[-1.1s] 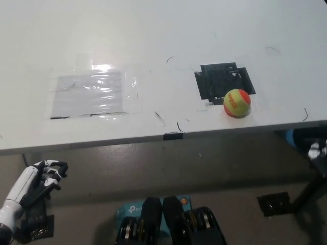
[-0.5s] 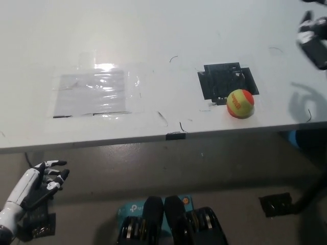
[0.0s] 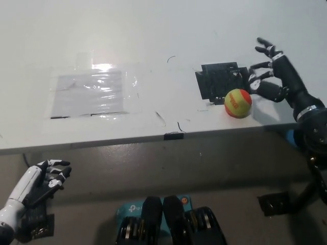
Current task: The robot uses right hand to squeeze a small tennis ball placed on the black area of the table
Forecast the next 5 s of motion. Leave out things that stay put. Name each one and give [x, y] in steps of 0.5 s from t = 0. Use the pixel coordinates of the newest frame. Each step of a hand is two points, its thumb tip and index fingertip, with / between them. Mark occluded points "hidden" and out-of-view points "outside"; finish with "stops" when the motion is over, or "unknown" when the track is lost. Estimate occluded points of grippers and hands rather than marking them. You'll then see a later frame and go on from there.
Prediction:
yellow and orange tennis ball: [238, 103] [238, 103] [240, 102] [246, 100] [240, 101] [231, 106] [248, 102] [270, 86] [290, 66] [313, 66] [319, 68]
left robot hand: [70, 168]/[69, 163] [71, 165]/[70, 160] [70, 163]/[69, 153] [70, 158]/[68, 148] [69, 152]/[69, 147] [68, 151]/[69, 149] [69, 156]/[69, 153] [70, 159]/[69, 155] [69, 160]/[69, 156] stops
right robot hand: [251, 69]/[257, 39] [236, 91]/[238, 55] [213, 102]/[228, 71] [226, 102]/[237, 79] [227, 101]/[236, 79] [218, 105]/[225, 87] [234, 101]/[240, 88] [262, 80]/[261, 70] [292, 51]/[280, 46] [324, 43]/[306, 44] [326, 47]/[313, 44]

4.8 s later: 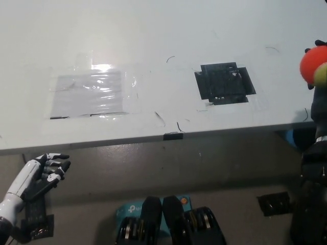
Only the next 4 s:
yellow and orange tennis ball: [320, 66] [316, 70] [287, 79] [249, 96] [228, 94] [225, 82] [225, 80] [224, 79] [222, 79]
left robot hand: [69, 162]/[69, 157] [69, 162]/[69, 157] [69, 165]/[69, 157] [69, 167]/[69, 160] [70, 166]/[69, 161] [70, 165]/[70, 159] [69, 165]/[71, 158] [69, 169]/[70, 164] [69, 171]/[69, 166]
right robot hand: [326, 45]/[315, 42] [326, 49]/[310, 47] [283, 65]/[275, 62] [235, 89]/[239, 75] [212, 99]/[215, 76] [212, 97]/[211, 71] [214, 97]/[215, 69] [206, 85]/[201, 38] [294, 63]/[295, 28]

